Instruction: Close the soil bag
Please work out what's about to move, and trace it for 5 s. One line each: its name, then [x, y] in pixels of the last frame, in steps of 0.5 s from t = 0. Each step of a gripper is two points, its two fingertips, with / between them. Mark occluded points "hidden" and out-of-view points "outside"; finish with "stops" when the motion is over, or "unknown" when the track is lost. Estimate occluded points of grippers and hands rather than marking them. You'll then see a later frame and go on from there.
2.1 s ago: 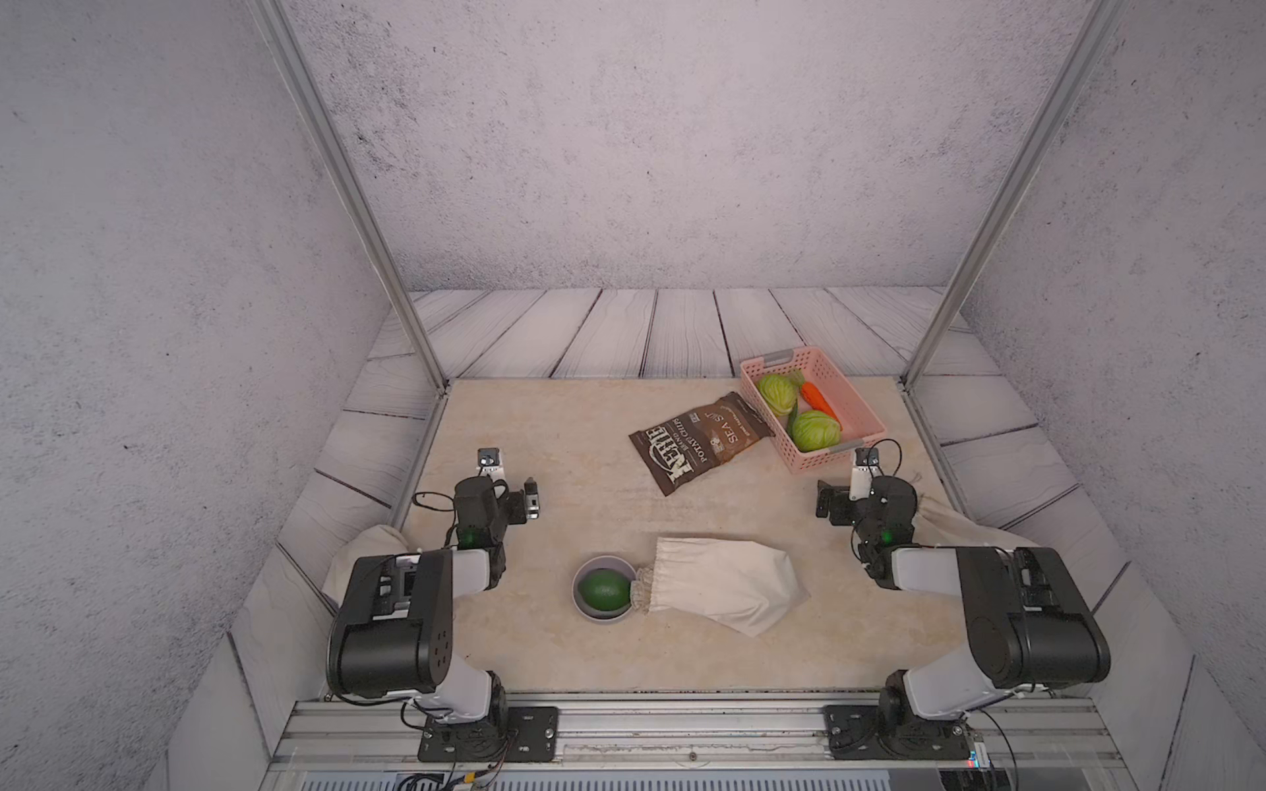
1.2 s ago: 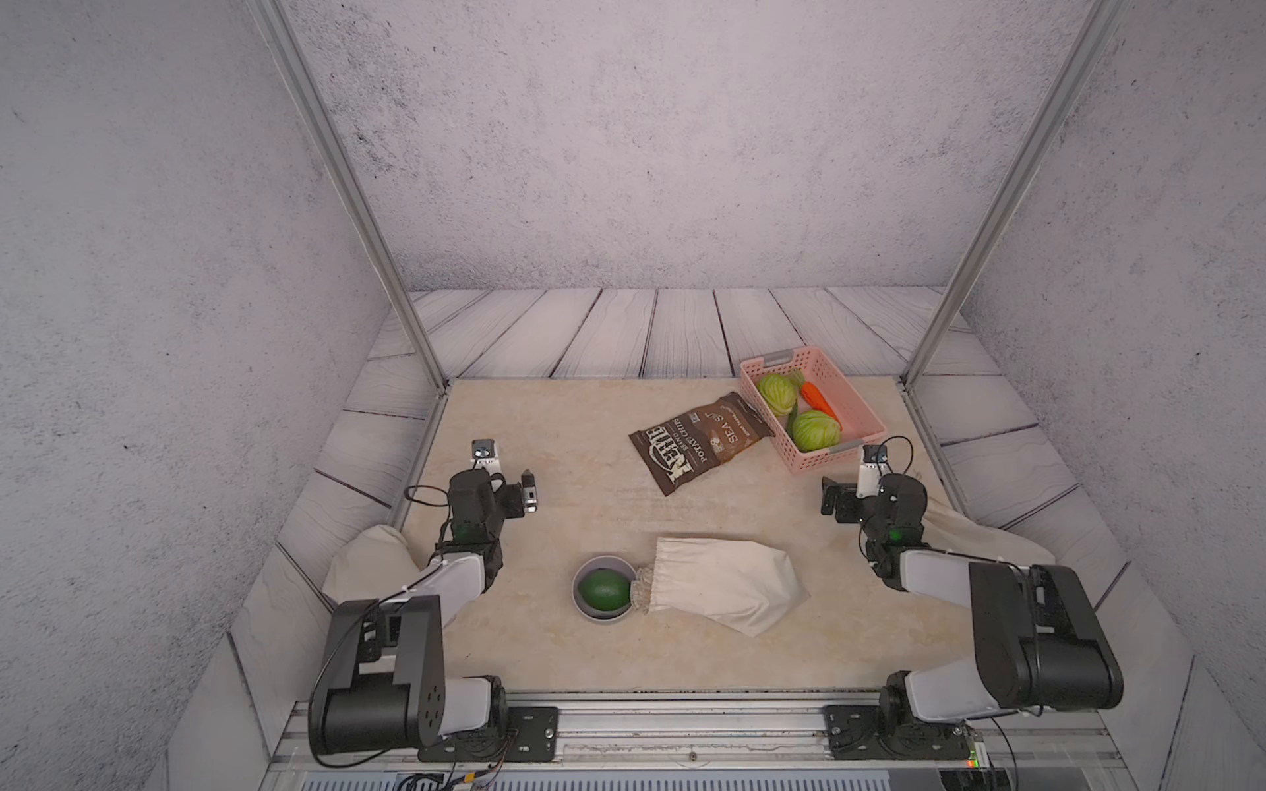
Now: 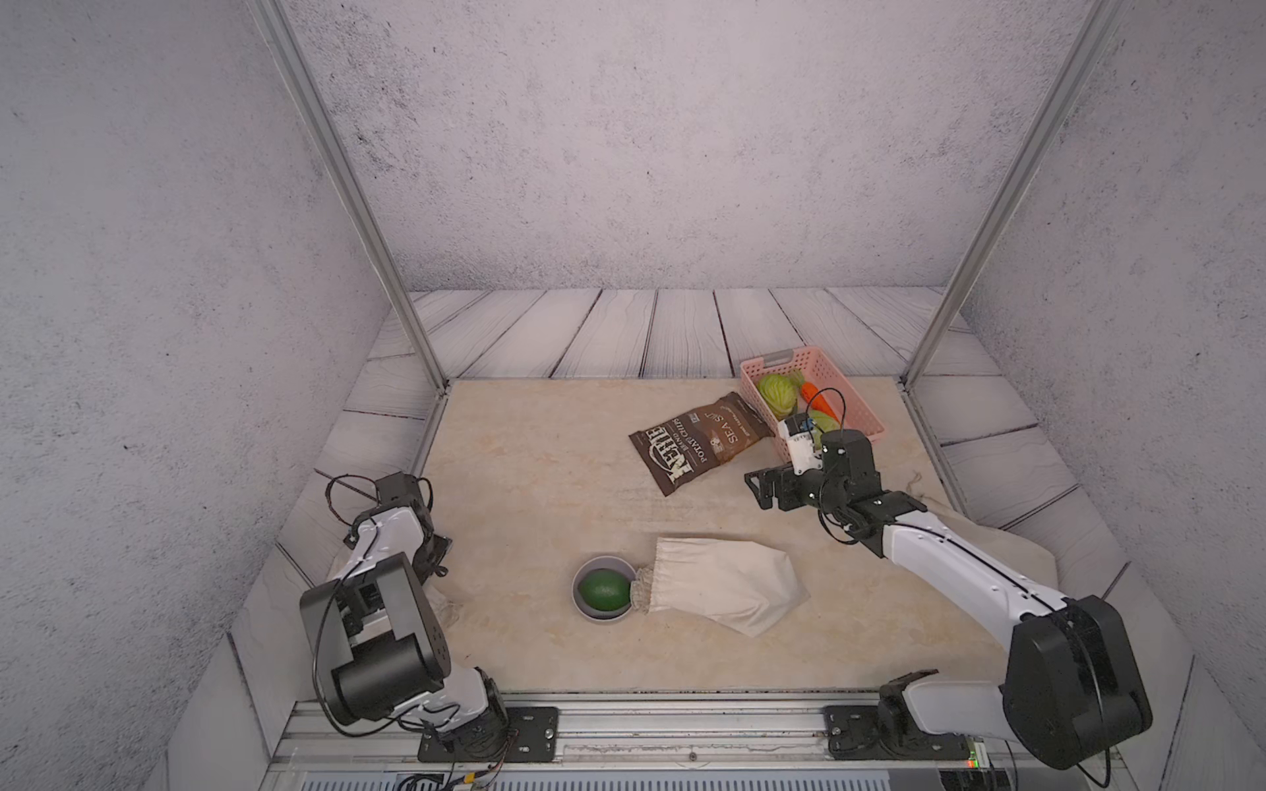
small cream drawstring bag: [390, 589] [458, 556] [599, 477] [629, 476] [639, 475] [639, 475] [639, 475] [639, 475] [639, 475] [639, 475] [625, 473]
robot's left gripper: [405, 603]/[430, 564] [472, 511]/[473, 510] [615, 443]/[616, 443] [649, 437]/[662, 430] [659, 439]/[671, 431] [660, 438]/[672, 430] [659, 438]/[672, 430] [659, 441]/[671, 433] [659, 441]/[671, 433] [659, 441]/[671, 433] [638, 449]/[652, 441]
robot's right gripper: [744, 476]/[785, 466] [740, 480]/[780, 470] [721, 493]/[755, 474] [678, 508]/[707, 485] [670, 489]/[691, 476] [660, 480]/[681, 470] [675, 478]/[684, 475] [669, 472]/[679, 468] [670, 472]/[682, 468] [676, 472]/[677, 472] [692, 442]/[692, 442]

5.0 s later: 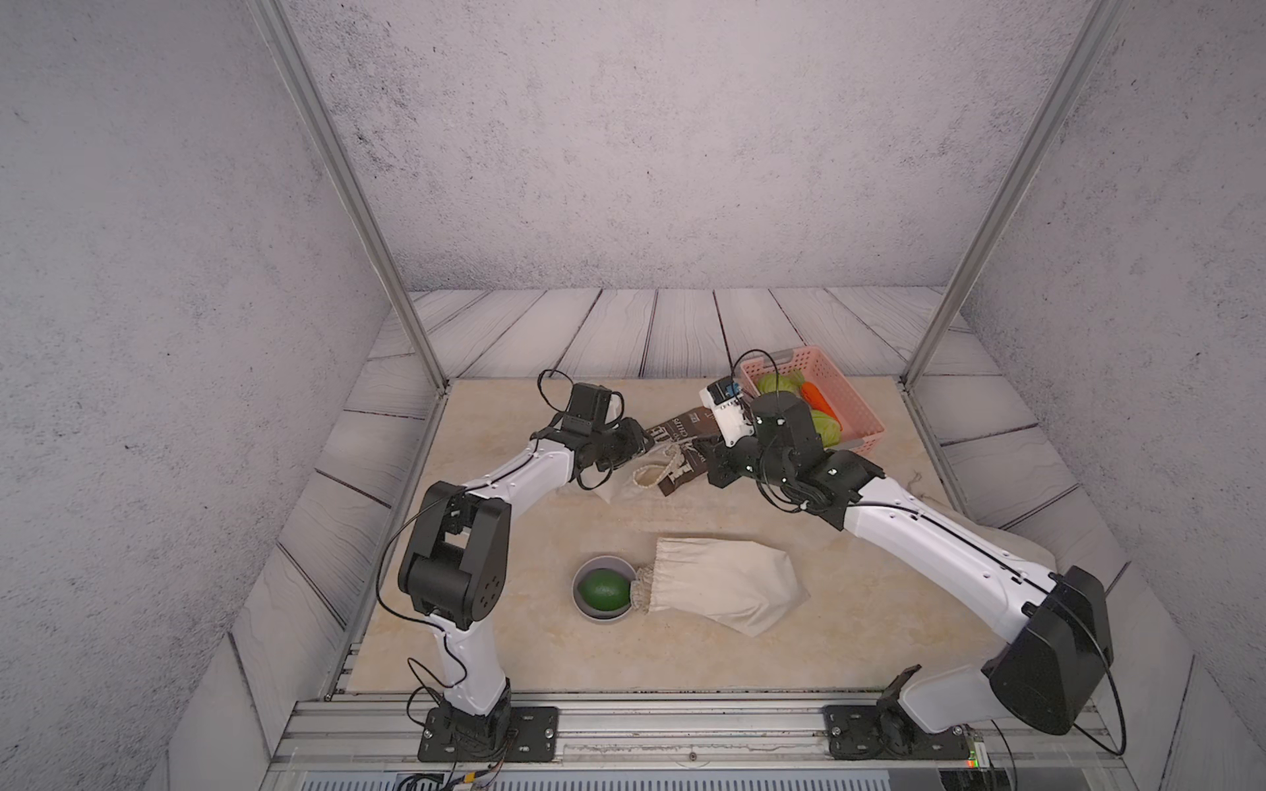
small cream drawstring bag: [625, 473] [611, 469] [613, 471] [615, 471] [621, 469] [609, 473] [596, 477] [591, 479] [592, 479] [599, 475] [628, 466]
robot's left gripper: [638, 449]/[652, 441] [600, 427]/[640, 431] [658, 427]/[688, 450] [673, 425]/[679, 429] [629, 438]/[637, 440] [624, 442]/[631, 444] [616, 447]/[621, 449] [625, 457]/[630, 459] [630, 458]/[635, 460] [623, 455]/[630, 458] [563, 456]/[571, 456]
robot's right gripper: [692, 442]/[692, 442] [690, 424]/[690, 424] [687, 426]/[687, 426] [702, 429]/[702, 429] [764, 420]/[764, 420] [764, 431]/[764, 431] [731, 477]/[750, 464] [660, 482]/[677, 457] [634, 471]/[643, 455] [647, 457]/[647, 456] [706, 431]/[707, 430]

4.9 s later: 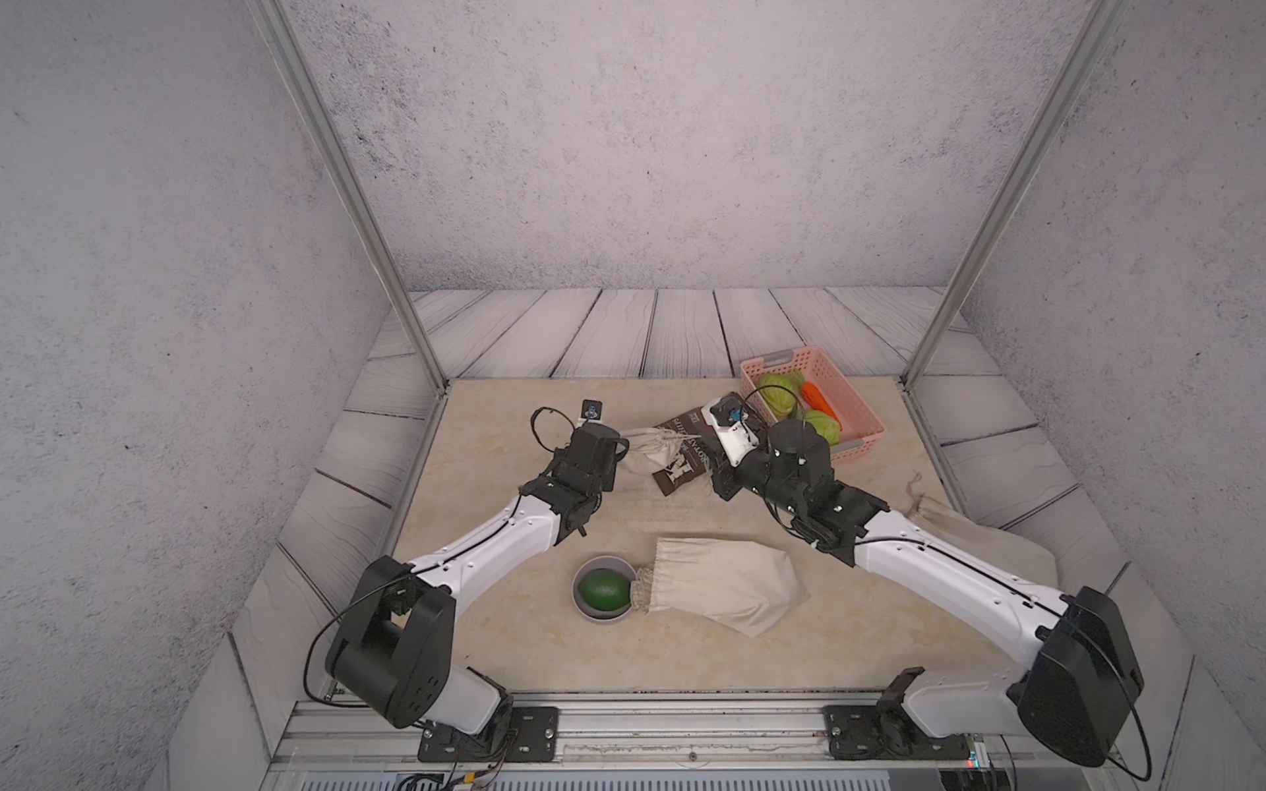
small cream drawstring bag: [621, 459] [655, 494] [655, 498] [655, 501] [656, 503] [659, 503] [663, 504] [644, 502] [624, 500] [605, 498] [603, 498]
cream drawstring bag: [724, 581] [724, 581] [724, 581] [724, 581] [724, 581] [724, 581] [724, 581] [725, 583] [727, 584] [728, 585] [728, 546]
robot's left gripper: [578, 450]/[591, 451] [545, 471]/[560, 470] [653, 437]/[686, 460] [687, 438]/[708, 456] [707, 439]/[710, 442] [710, 447]/[713, 449] [701, 453]/[709, 456] [660, 442]/[665, 444] [547, 450]/[561, 449] [562, 431]/[611, 432] [604, 449]/[650, 455]
robot's right gripper: [698, 437]/[698, 436] [707, 430]/[707, 430] [701, 440]/[701, 439] [709, 445]/[709, 445] [717, 443]/[717, 443] [736, 449]/[736, 449] [733, 455]/[733, 455] [705, 454]/[709, 451] [698, 521]/[724, 496] [691, 564]/[710, 541] [732, 503]/[732, 502]

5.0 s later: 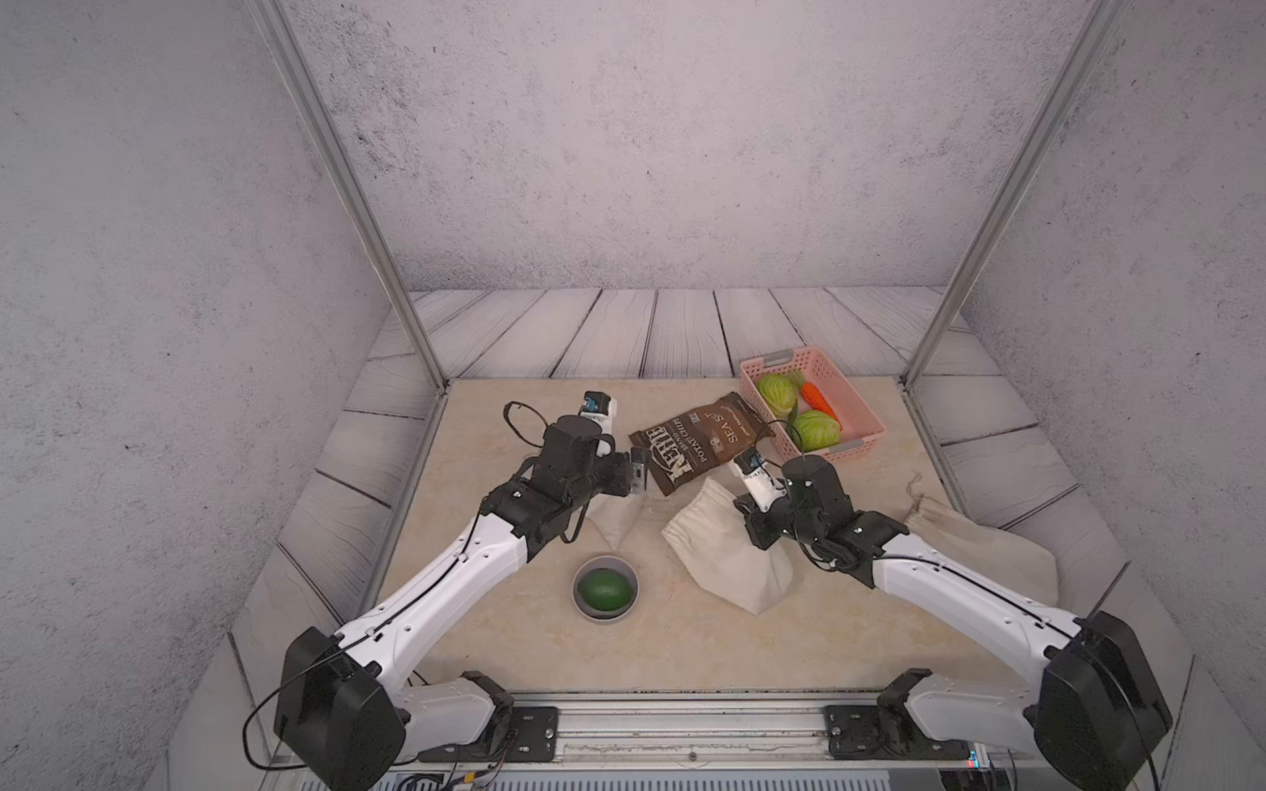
cream drawstring bag: [728, 546] [728, 536] [730, 536] [731, 534] [732, 530] [730, 519] [728, 508] [734, 506] [734, 510] [734, 510] [702, 506]
robot's left gripper: [604, 449]/[650, 455] [635, 489]/[663, 495] [649, 498]/[667, 503] [670, 503]/[690, 510] [677, 503]/[678, 504] [665, 464]/[666, 465] [669, 462]/[670, 463] [633, 463]/[661, 473] [660, 472]/[689, 491] [683, 478]/[686, 481] [635, 448]/[636, 448]
robot's right gripper: [732, 503]/[732, 502] [739, 492]/[739, 492] [737, 494]/[738, 494] [737, 492]/[738, 492] [741, 488]/[743, 486] [701, 502]/[738, 464] [671, 505]/[707, 471] [713, 477]/[714, 476] [710, 485]/[710, 484] [711, 484]/[712, 483] [723, 478]/[739, 465]

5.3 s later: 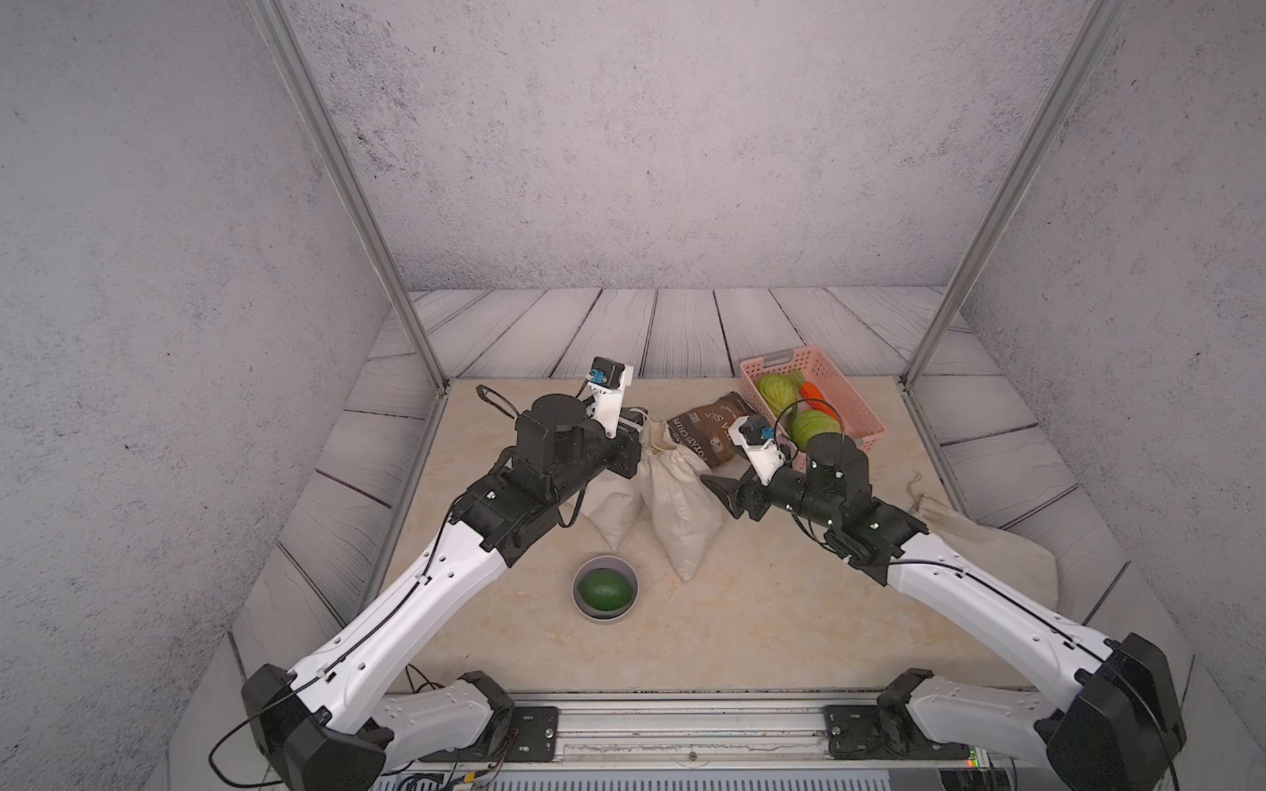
cream drawstring bag: [683, 504] [684, 503] [686, 502] [701, 486] [714, 485] [715, 488] [706, 492] [619, 529] [618, 513] [690, 508] [710, 512]
robot's left gripper: [643, 413]/[644, 413] [650, 418]/[650, 419] [639, 424]/[640, 424] [638, 405]/[639, 405] [674, 391]/[674, 391] [681, 389]/[682, 389] [669, 392]/[670, 392] [626, 358]/[627, 358] [671, 367]/[672, 367] [675, 346]/[676, 346] [695, 365]/[696, 365]
robot's right gripper: [699, 477]/[726, 447] [646, 458]/[663, 429] [676, 433]/[679, 430] [718, 450]/[728, 443] [706, 450]/[732, 426] [690, 432]/[716, 411] [709, 424]/[715, 421] [737, 473]/[742, 470] [718, 441]/[735, 427] [710, 439]/[734, 414] [691, 428]/[716, 403]

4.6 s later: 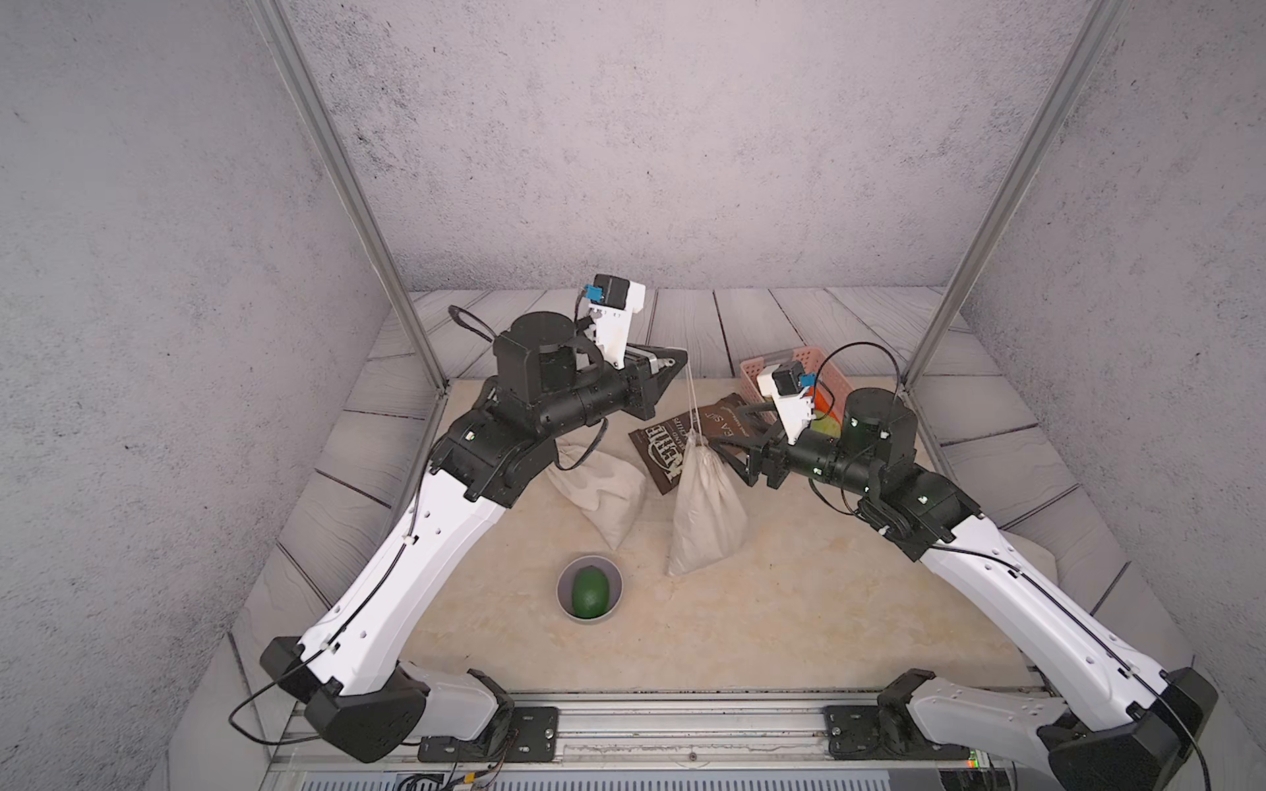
robot's left gripper: [684, 355]/[684, 356] [696, 365]/[697, 365] [669, 382]/[670, 383] [658, 391]/[659, 391] [678, 359]/[679, 359] [679, 361]/[680, 361] [621, 386]/[622, 385] [609, 382]/[610, 382] [692, 375]/[693, 375] [724, 362]/[725, 362] [716, 365]/[717, 365]
robot's right gripper: [709, 440]/[735, 413] [688, 421]/[707, 403] [704, 419]/[709, 417] [698, 436]/[707, 430] [680, 430]/[706, 410] [681, 412]/[686, 409] [686, 426]/[690, 424] [682, 421]/[689, 417] [707, 438]/[729, 425] [708, 430]/[747, 407] [727, 412]/[734, 410]

